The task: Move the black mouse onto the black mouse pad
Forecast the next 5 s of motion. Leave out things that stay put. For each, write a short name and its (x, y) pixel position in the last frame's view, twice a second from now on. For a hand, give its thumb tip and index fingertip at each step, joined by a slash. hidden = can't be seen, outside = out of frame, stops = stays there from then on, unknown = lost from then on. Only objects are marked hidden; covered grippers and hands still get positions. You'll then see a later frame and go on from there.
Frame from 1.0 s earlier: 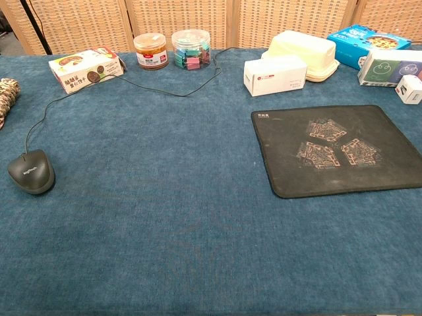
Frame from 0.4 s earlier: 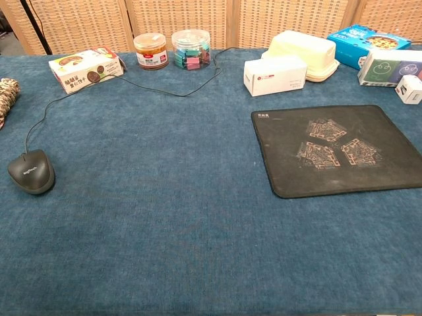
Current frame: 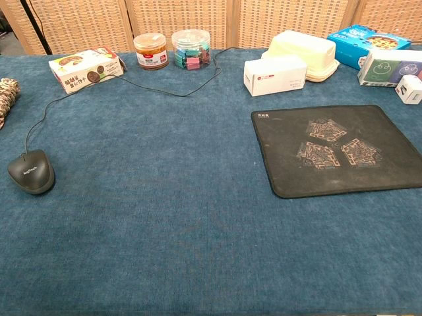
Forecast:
black wired mouse: (32, 172) (32, 172) (32, 172) (36, 169) (44, 168) (95, 135) (177, 147) (201, 159) (204, 161) stops
left robot hand: outside outside (0, 176)/(38, 113) (19, 183)/(53, 146) (36, 186)/(65, 159) (85, 153)/(115, 126) (167, 165)/(196, 140) (191, 175)/(221, 147) (166, 147)/(212, 73) (55, 103)/(89, 18) outside

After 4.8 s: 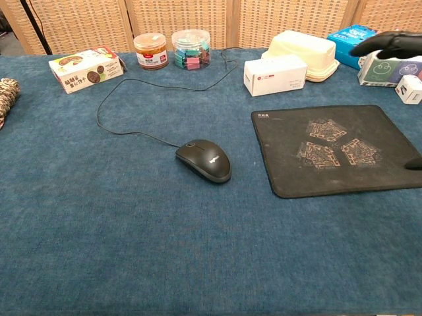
black wired mouse: (204, 161) (204, 161) (204, 161) (204, 161) (204, 161) (205, 155) (222, 130) (294, 95) (336, 115) (336, 131) (334, 134)
right robot hand: (405, 166)/(351, 53) (259, 180)/(212, 78) (199, 188)/(178, 111) (194, 184)/(181, 112) (190, 180)/(185, 117) (191, 173)/(188, 132) (205, 146)/(206, 113) (273, 105)/(281, 74) (314, 123)/(324, 93) (315, 139)/(325, 111) (316, 137)/(326, 103)

